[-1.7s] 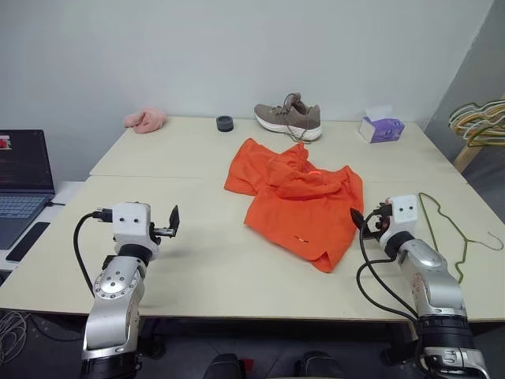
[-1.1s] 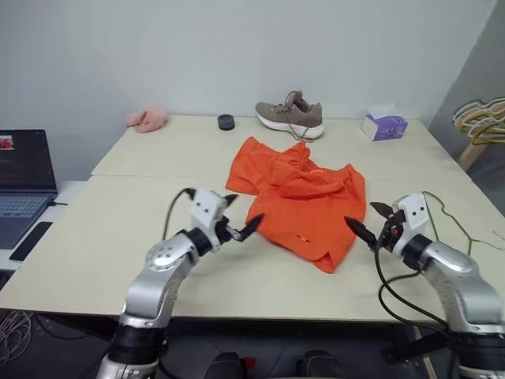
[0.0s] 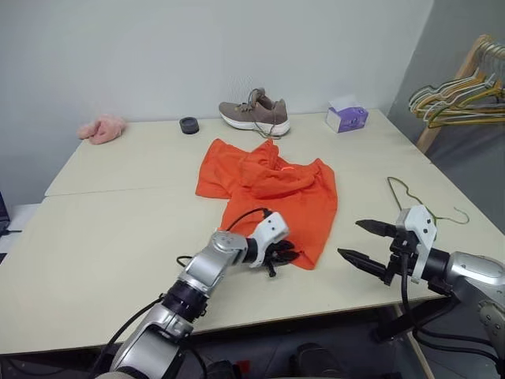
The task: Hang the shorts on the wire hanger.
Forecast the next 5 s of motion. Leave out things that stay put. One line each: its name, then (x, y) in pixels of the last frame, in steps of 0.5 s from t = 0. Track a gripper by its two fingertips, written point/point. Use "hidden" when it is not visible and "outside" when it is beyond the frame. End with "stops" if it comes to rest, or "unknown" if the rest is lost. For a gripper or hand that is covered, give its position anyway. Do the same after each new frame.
orange shorts: (273, 199) (257, 201) (248, 206) (240, 208) (256, 222) (255, 239) (249, 156) (231, 81) (243, 193) (250, 231) (254, 246)
green wire hanger: (421, 216) (422, 217) (433, 223) (443, 227) (442, 227) (439, 226) (435, 223) (422, 213) (414, 213) (431, 222) (436, 225)
left gripper: (294, 246)/(300, 254) (251, 250)/(252, 254) (210, 253)/(212, 257) (178, 253)/(178, 257) (194, 276)/(194, 280) (189, 285)/(189, 289) (179, 108)/(181, 112) (126, 45)/(130, 48) (170, 233)/(171, 237) (179, 282)/(180, 287) (179, 291)/(183, 314)
right gripper: (337, 249)/(355, 223) (325, 248)/(336, 219) (309, 246)/(311, 217) (297, 240)/(293, 218) (333, 250)/(331, 243) (333, 268)/(332, 263) (315, 121)/(315, 117) (314, 53)/(315, 49) (300, 201)/(299, 198) (318, 256)/(317, 252) (328, 295)/(318, 266)

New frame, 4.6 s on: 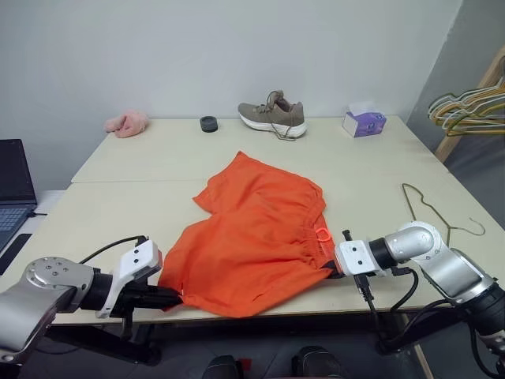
orange shorts: (252, 241) (255, 248) (256, 249) (246, 252) (241, 254) stops
green wire hanger: (436, 225) (436, 225) (438, 226) (426, 221) (421, 219) (419, 220) (386, 196) (350, 169) (310, 169) (272, 179) (266, 182)
left gripper: (181, 295)/(183, 301) (178, 289)/(183, 318) (213, 226)/(227, 258) (247, 203)/(259, 238) (255, 199)/(266, 236) (255, 199)/(266, 236) (230, 176)/(246, 206) (202, 150)/(224, 171) (208, 168)/(225, 190) (224, 194)/(235, 221) (231, 216)/(234, 224)
right gripper: (324, 271)/(322, 267) (330, 304)/(316, 265) (319, 229)/(331, 201) (391, 208)/(421, 202) (410, 212)/(433, 209) (416, 218)/(427, 216) (391, 192)/(396, 190) (361, 161)/(364, 158) (322, 160)/(324, 156) (284, 169)/(285, 165) (276, 177)/(279, 164)

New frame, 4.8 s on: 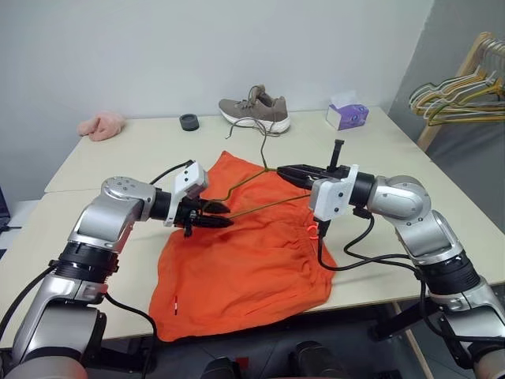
orange shorts: (241, 253) (241, 253) (239, 255) (238, 255) (238, 255) (238, 255) (237, 255) (233, 255) stops
green wire hanger: (265, 181) (266, 182) (267, 195) (270, 208) (283, 214) (327, 218) (366, 223) (358, 223) (351, 221) (346, 224) (333, 221)
left gripper: (230, 210)/(234, 223) (231, 222)/(234, 226) (230, 227)/(232, 231) (230, 232)/(232, 236) (231, 212)/(235, 225) (213, 198)/(221, 214) (194, 202)/(204, 215) (196, 215)/(205, 230) (195, 223)/(203, 239) (190, 218)/(199, 232) (193, 216)/(202, 230)
right gripper: (275, 171)/(277, 167) (278, 184)/(281, 160) (297, 215)/(299, 182) (307, 225)/(308, 208) (320, 234)/(321, 230) (350, 251)/(352, 247) (373, 263)/(376, 259) (363, 262)/(365, 259) (353, 260)/(355, 257) (350, 265)/(352, 262) (338, 262)/(340, 259)

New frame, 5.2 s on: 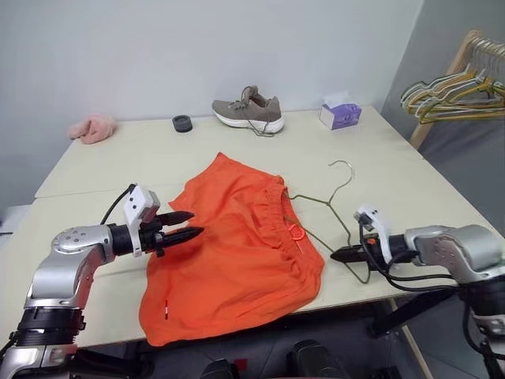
orange shorts: (230, 255) (229, 252) (224, 245) (219, 250) (212, 254) (206, 257) (204, 258) (202, 258) (201, 258) (216, 257) (227, 268)
green wire hanger: (325, 216) (304, 206) (289, 186) (270, 204) (260, 205) (252, 205) (249, 188) (245, 167) (245, 164) (245, 171) (245, 199)
left gripper: (195, 214)/(204, 229) (195, 201)/(207, 217) (188, 167)/(206, 190) (198, 172)/(206, 203) (208, 190)/(214, 210) (219, 209)/(222, 213) (215, 206)/(218, 210) (210, 201)/(212, 203) (211, 198)/(214, 201) (208, 211)/(211, 214) (198, 233)/(200, 236)
right gripper: (330, 257)/(332, 253) (311, 246)/(313, 242) (308, 222)/(310, 218) (304, 226)/(305, 223) (296, 224)/(297, 221) (290, 222)/(291, 219) (296, 234)/(305, 217) (285, 243)/(303, 220) (265, 243)/(278, 231) (299, 227)/(301, 224) (308, 227)/(310, 224)

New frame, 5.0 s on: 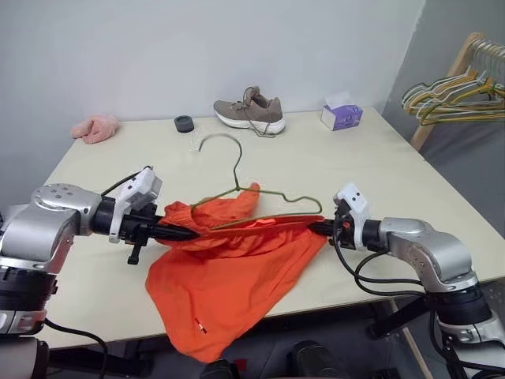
orange shorts: (227, 268) (228, 268) (230, 268) (232, 272) (234, 273) (235, 273) (236, 272) stops
green wire hanger: (245, 199) (236, 205) (237, 209) (237, 215) (238, 220) (239, 224) (240, 229) (244, 228) (249, 227) (252, 228) (255, 226)
left gripper: (198, 233)/(200, 236) (191, 230)/(192, 233) (192, 235)/(193, 238) (193, 239)/(194, 242) (194, 242)/(195, 245) (194, 244)/(194, 247) (193, 245)/(194, 248) (202, 243)/(202, 247) (211, 242)/(212, 246) (215, 246)/(216, 249) (218, 242)/(219, 245)
right gripper: (308, 227)/(310, 224) (308, 229)/(310, 226) (312, 238)/(314, 235) (319, 248)/(321, 244) (322, 249)/(324, 246) (323, 246)/(325, 243) (325, 243)/(326, 239) (317, 239)/(319, 225) (308, 238)/(309, 207) (301, 241)/(305, 220) (296, 239)/(297, 234)

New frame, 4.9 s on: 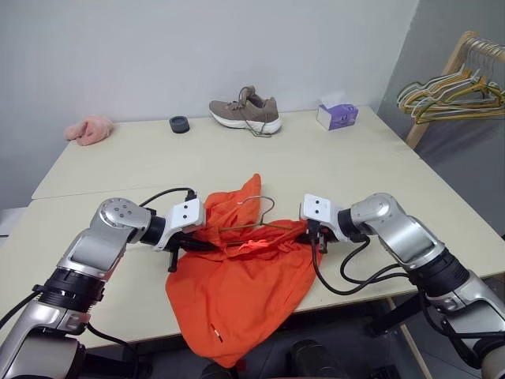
orange shorts: (239, 271) (244, 272) (266, 272) (327, 251) (401, 237) (464, 223) (475, 217) (473, 219) (466, 221) stops
green wire hanger: (255, 227) (258, 221) (293, 211) (384, 200) (479, 199) hidden hidden hidden hidden hidden hidden
left gripper: (217, 246)/(218, 249) (221, 226)/(225, 232) (197, 191)/(205, 201) (252, 182)/(260, 208) (297, 171)/(306, 209) (315, 165)/(325, 207) (328, 157)/(340, 202) (342, 149)/(355, 198) (347, 148)/(360, 198) (314, 139)/(332, 179) (251, 137)/(279, 160)
right gripper: (295, 240)/(297, 235) (299, 236)/(301, 232) (325, 239)/(327, 235) (396, 244)/(398, 241) (469, 247)/(472, 243) outside outside outside outside (422, 137)/(476, 128) (378, 155)/(422, 142)

